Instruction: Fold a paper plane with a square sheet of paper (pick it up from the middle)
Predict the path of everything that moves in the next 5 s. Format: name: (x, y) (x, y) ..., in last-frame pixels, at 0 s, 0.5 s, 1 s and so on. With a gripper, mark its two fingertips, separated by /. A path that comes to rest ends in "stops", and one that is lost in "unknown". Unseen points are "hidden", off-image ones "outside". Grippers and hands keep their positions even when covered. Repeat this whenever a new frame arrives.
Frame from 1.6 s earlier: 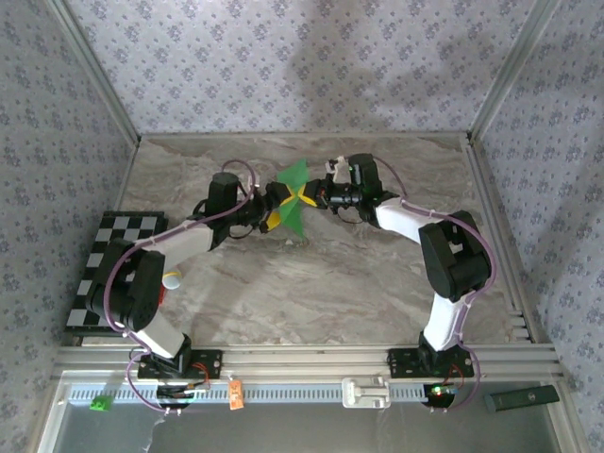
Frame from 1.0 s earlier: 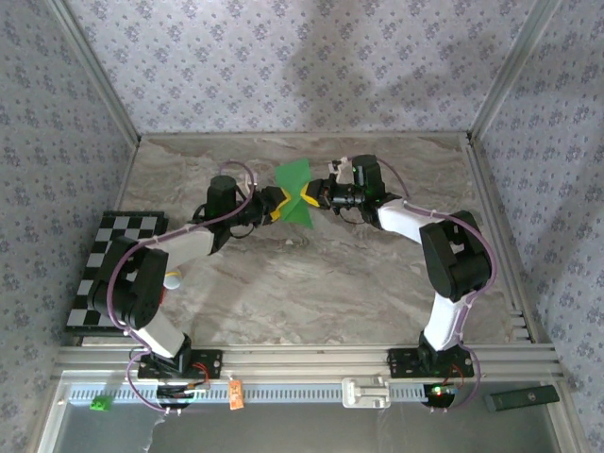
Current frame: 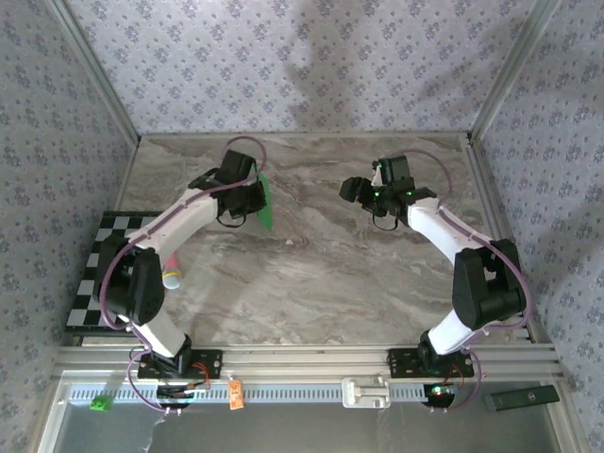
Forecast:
green paper sheet: (263, 199) (266, 209) (270, 218) (271, 222) (271, 222) (275, 224) (285, 227) stops
robot's left gripper: (259, 204)/(259, 204) (254, 215)/(255, 215) (279, 229)/(289, 229) (254, 215)/(274, 204) (222, 240)/(246, 220) (227, 241)/(250, 220) (256, 248)/(269, 236) (265, 250)/(273, 242) (270, 252)/(276, 246) (269, 243)/(275, 237) (269, 242)/(275, 236)
robot's right gripper: (344, 192)/(362, 201) (359, 194)/(378, 204) (363, 197)/(382, 208) (325, 211)/(341, 218) (271, 223)/(283, 225) (274, 231)/(285, 233) (288, 236)/(299, 238) stops

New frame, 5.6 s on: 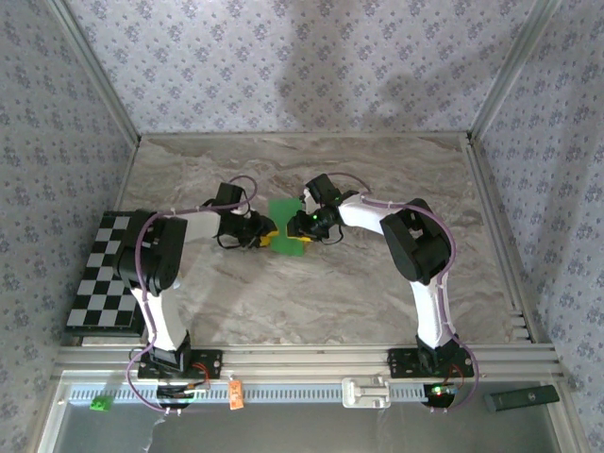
robot's left gripper: (273, 238)/(277, 233) (275, 230)/(275, 230) (276, 231)/(276, 231) (276, 229)/(276, 229) (277, 230)/(277, 230) (278, 230)/(278, 230) (268, 236)/(273, 230) (269, 221)/(275, 217) (281, 230)/(282, 230) stops
robot's right gripper: (291, 235)/(299, 237) (293, 233)/(303, 236) (297, 226)/(314, 222) (284, 250)/(299, 232) (286, 250)/(298, 233) (285, 242)/(292, 233) (285, 246)/(287, 245) (279, 256)/(280, 255) (281, 253)/(282, 252) (289, 246)/(289, 246) (295, 239)/(296, 239)

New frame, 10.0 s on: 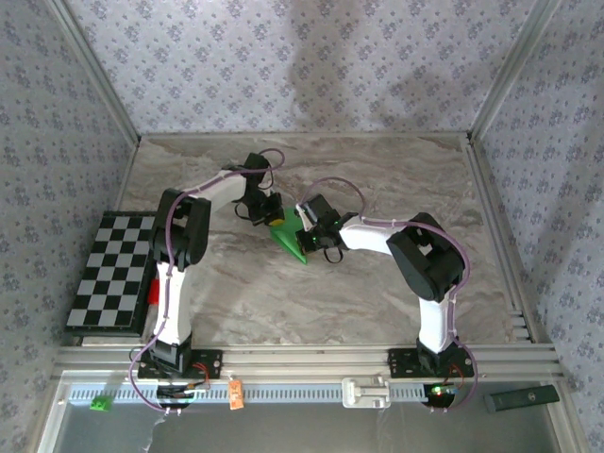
robot's left gripper: (281, 223)/(282, 222) (283, 218)/(285, 217) (291, 228)/(291, 228) (289, 241)/(289, 241) stops
robot's right gripper: (303, 241)/(303, 241) (303, 240)/(303, 240) (303, 240)/(303, 240) (303, 240)/(303, 240) (303, 240)/(303, 240) (303, 240)/(303, 240) (303, 240)/(303, 240) (303, 240)/(303, 240) (298, 224)/(306, 223) (297, 247)/(298, 247) (294, 250)/(295, 250)

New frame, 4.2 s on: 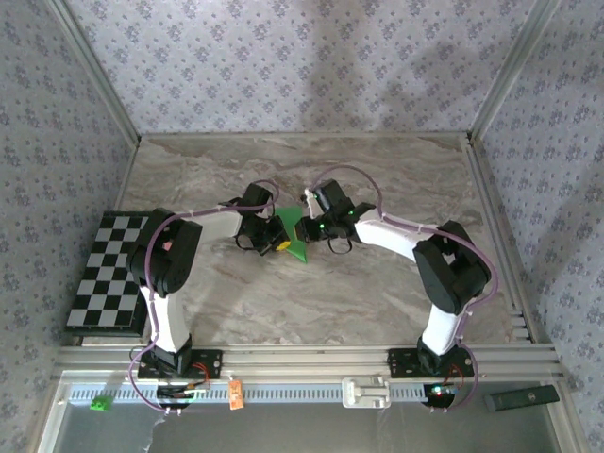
robot's right gripper: (298, 232)/(303, 231) (296, 253)/(297, 253) (294, 248)/(295, 248) (293, 251)/(293, 251) (296, 252)/(296, 252) stops

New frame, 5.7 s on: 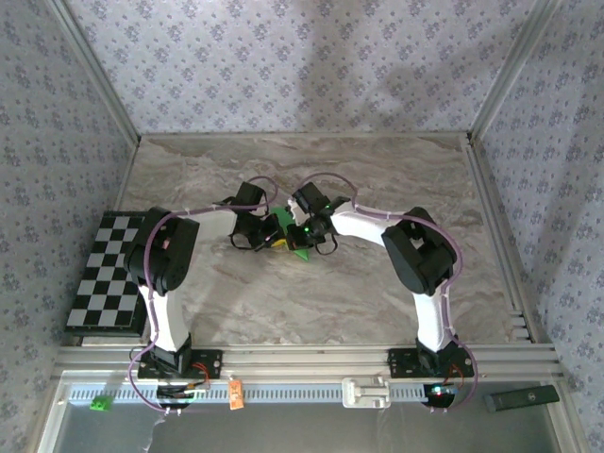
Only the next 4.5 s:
robot's left gripper: (283, 241)/(283, 241) (283, 241)/(283, 241) (283, 241)/(283, 241) (283, 241)/(283, 241) (284, 240)/(284, 240) (288, 243)/(288, 243) (291, 244)/(291, 244) (286, 242)/(286, 242) (271, 236)/(271, 236) (245, 218)/(252, 212)
robot's right gripper: (291, 246)/(291, 246) (293, 249)/(294, 249) (304, 258)/(304, 258) (309, 257)/(310, 257) (300, 252)/(300, 252) (300, 252)/(301, 252) (300, 252)/(301, 252) (301, 252)/(301, 252) (300, 250)/(300, 250) (297, 245)/(299, 245)

